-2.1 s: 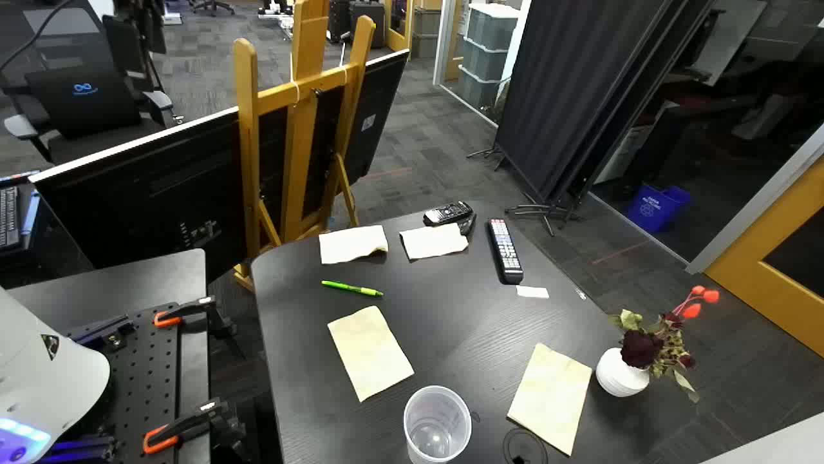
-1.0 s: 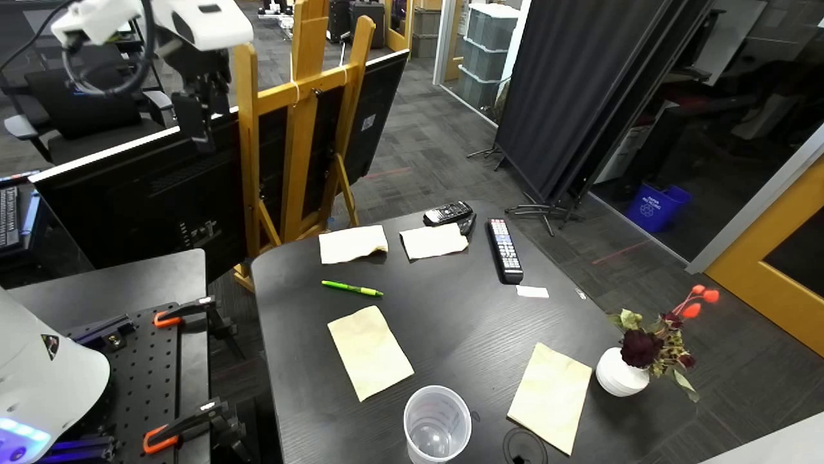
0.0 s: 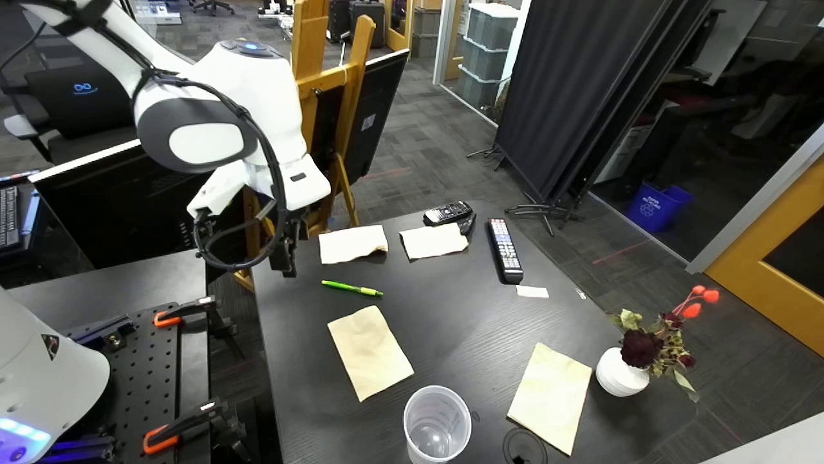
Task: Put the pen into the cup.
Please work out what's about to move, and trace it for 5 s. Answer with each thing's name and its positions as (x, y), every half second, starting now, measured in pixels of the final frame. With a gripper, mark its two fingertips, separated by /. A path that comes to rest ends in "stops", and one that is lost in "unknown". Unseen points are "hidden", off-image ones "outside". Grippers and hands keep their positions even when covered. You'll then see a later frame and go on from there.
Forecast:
green pen: (352, 289) (352, 289) (352, 289) (352, 289) (352, 289) (352, 289) (352, 289) (353, 285) (365, 277) (387, 267) (409, 258)
gripper: (293, 273)/(303, 239) (297, 280)/(308, 245) (318, 281)/(328, 246) (341, 290)/(351, 257) (357, 294)/(368, 264) (361, 297)/(373, 268) (361, 297)/(371, 275) (365, 289)/(367, 283) (370, 287)/(371, 283) (397, 272)/(398, 268) (425, 258)/(426, 254)

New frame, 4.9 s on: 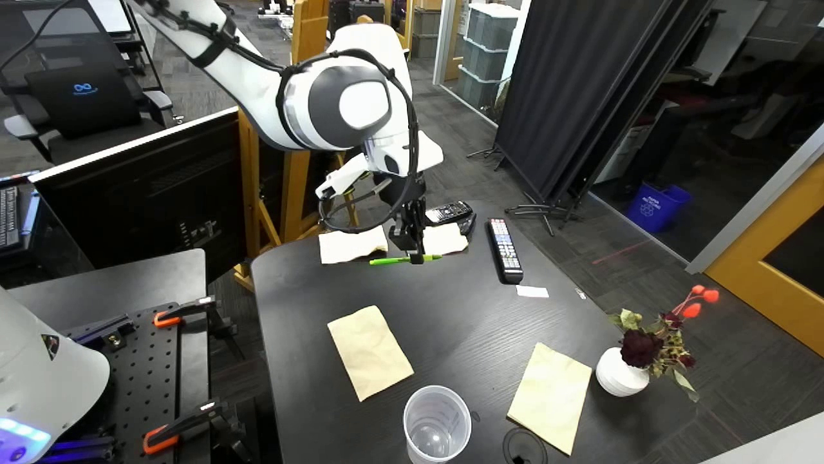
green pen: (404, 259) (420, 255) (427, 258) (430, 278) (430, 310) (428, 349) (425, 387) (432, 405) (441, 412) (439, 421) (436, 432)
gripper: (420, 261)/(421, 257) (432, 253)/(434, 250) (437, 253)/(440, 250) (436, 269)/(442, 267) (433, 311)/(441, 307) (426, 351)/(435, 348) (420, 391)/(429, 389) (427, 409)/(436, 406) (438, 415)/(447, 412) (434, 425)/(444, 421) (415, 426)/(461, 411)

